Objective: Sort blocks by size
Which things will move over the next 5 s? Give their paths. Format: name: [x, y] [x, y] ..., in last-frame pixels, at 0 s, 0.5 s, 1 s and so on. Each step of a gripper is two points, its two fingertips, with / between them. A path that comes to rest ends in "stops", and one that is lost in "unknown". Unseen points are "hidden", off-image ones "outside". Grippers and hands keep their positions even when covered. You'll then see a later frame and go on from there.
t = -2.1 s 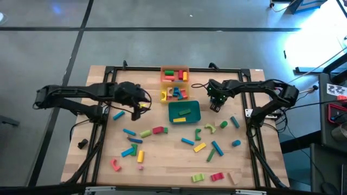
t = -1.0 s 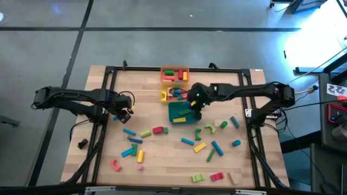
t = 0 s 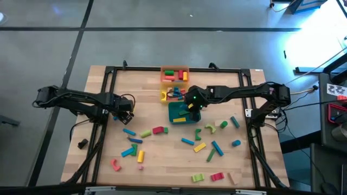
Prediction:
blue rectangular block: [184, 107] [185, 115] stops
blue cylinder: [119, 115] [119, 115] [123, 115] [140, 111] [163, 104] [174, 106] stops
light green arch block: [210, 128] [210, 128] [210, 128] [210, 128] [210, 128] [210, 128] hidden hidden hidden hidden [174, 92]
robot's left gripper: [120, 112]/[124, 116] [118, 112]/[123, 115] [122, 114]/[122, 114] [138, 109]/[138, 110] [168, 99]/[169, 100] [177, 103]/[178, 106] [178, 98]/[180, 103] [173, 96]/[175, 101] [165, 102]/[166, 107] [165, 102]/[166, 108] [163, 110]/[164, 115]
robot's right gripper: [186, 111]/[186, 108] [188, 110]/[189, 105] [202, 105]/[203, 99] [212, 109]/[214, 103] [215, 118]/[217, 113] [211, 122]/[214, 117] [209, 128]/[212, 123] [209, 130]/[211, 126] [210, 129]/[210, 127] [202, 114]/[202, 112] [178, 94]/[179, 92]

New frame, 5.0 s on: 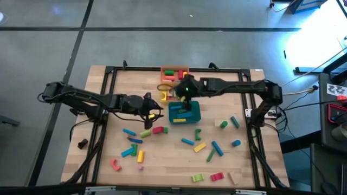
red block: [158, 130] [158, 130] [158, 130] [159, 130] [159, 130] [160, 130] [160, 130] [161, 129] [162, 120] [164, 100] [169, 97]
robot's left gripper: [163, 110]/[164, 115] [157, 119]/[157, 124] [157, 123]/[158, 128] [157, 123]/[158, 128] [157, 124]/[158, 129] [159, 124]/[160, 129] [161, 126]/[161, 131] [163, 127]/[163, 132] [164, 122]/[164, 125] [169, 93]/[170, 97] [166, 86]/[168, 93]
robot's right gripper: [178, 94]/[179, 92] [177, 90]/[177, 87] [184, 84]/[184, 80] [184, 84]/[184, 80] [185, 85]/[186, 81] [185, 85]/[186, 82] [187, 86]/[187, 83] [187, 86]/[188, 83] [193, 92]/[194, 89] [186, 101]/[186, 98] [176, 109]/[176, 106]

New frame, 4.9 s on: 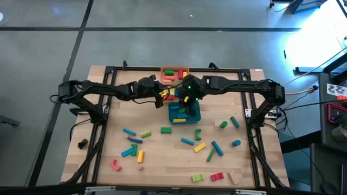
green notched block: [166, 130] [166, 130] [166, 130] [166, 130] [166, 130] [166, 130] [166, 130] [166, 130] [166, 131] [166, 111] [166, 91]
robot's left gripper: [167, 88]/[169, 94] [155, 84]/[157, 91] [147, 89]/[150, 95] [148, 90]/[150, 96] [150, 105]/[150, 111] [158, 121]/[157, 127] [165, 126]/[164, 133] [164, 128]/[163, 134] [164, 130]/[164, 134] [167, 119]/[166, 123] [165, 90]/[166, 94]
robot's right gripper: [179, 108]/[179, 104] [166, 123]/[166, 116] [163, 132]/[163, 124] [164, 131]/[163, 124] [164, 132]/[163, 124] [180, 119]/[179, 111] [195, 106]/[195, 97] [207, 96]/[210, 87] [204, 114]/[208, 108] [204, 120]/[209, 117] [196, 126]/[202, 123]

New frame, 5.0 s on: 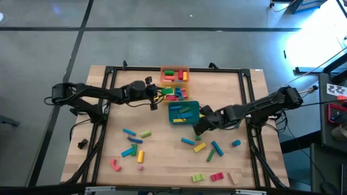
green arch block: [198, 134] hidden hidden hidden hidden hidden hidden hidden hidden [184, 97] [184, 97]
light green rounded block: [145, 134] [145, 134] [145, 134] [145, 134] [145, 134] [145, 134] [145, 134] [145, 134] [145, 134] [147, 133] [151, 127]
robot's left gripper: [165, 90]/[166, 94] [165, 85]/[167, 91] [166, 84]/[168, 91] [155, 87]/[157, 95] [147, 102]/[148, 109] [145, 115]/[145, 122] [146, 125]/[146, 131] [145, 128]/[145, 134] [145, 129]/[146, 136] [147, 129]/[147, 135] [153, 126]/[153, 129]
robot's right gripper: [196, 126]/[202, 123] [197, 135]/[204, 133] [196, 135]/[203, 133] [197, 136]/[201, 135] [196, 142]/[199, 139] [184, 115]/[186, 111] [179, 95]/[182, 91] [179, 96]/[183, 90] [181, 109]/[184, 102] [187, 135]/[188, 128] [193, 144]/[196, 137]

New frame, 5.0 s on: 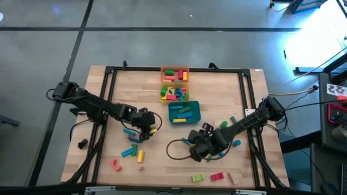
light green rounded block: [151, 127] [165, 92] [169, 71] [168, 67] [165, 70] stops
robot's left gripper: [153, 126]/[153, 129] [169, 88]/[170, 92] [169, 69]/[171, 73] [169, 66]/[172, 69] [168, 62]/[173, 67] [164, 73]/[167, 80] [151, 105]/[151, 112] [147, 118]/[146, 125] [142, 126]/[140, 134] [138, 128]/[136, 135] [137, 128]/[135, 135]
robot's right gripper: [193, 144]/[196, 137] [189, 147]/[193, 141] [190, 144]/[194, 138] [187, 145]/[190, 139] [187, 146]/[190, 140] [187, 142]/[188, 140] [184, 133]/[185, 131] [185, 112]/[186, 109] stops

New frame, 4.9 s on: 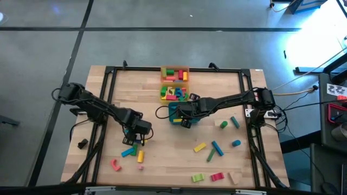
blue cylinder: [129, 132] [129, 132] [129, 132] [129, 131] [131, 129] [147, 122] [177, 114] stops
robot's left gripper: [137, 128]/[135, 135] [136, 128]/[133, 135] [137, 129]/[135, 135] [136, 129]/[133, 135] [136, 129]/[136, 130] [152, 121]/[151, 122] [186, 113]/[186, 115] [186, 101]/[187, 108] [171, 100]/[172, 107] [161, 105]/[161, 112] [158, 106]/[157, 113]
robot's right gripper: [184, 112]/[186, 108] [184, 112]/[186, 108] [184, 113]/[186, 110] [186, 113]/[187, 110] [192, 112]/[193, 109] [207, 109]/[209, 105] [214, 127]/[215, 123] [208, 148]/[208, 144] [202, 151]/[202, 146] [200, 150]/[199, 145] [200, 152]/[198, 144]

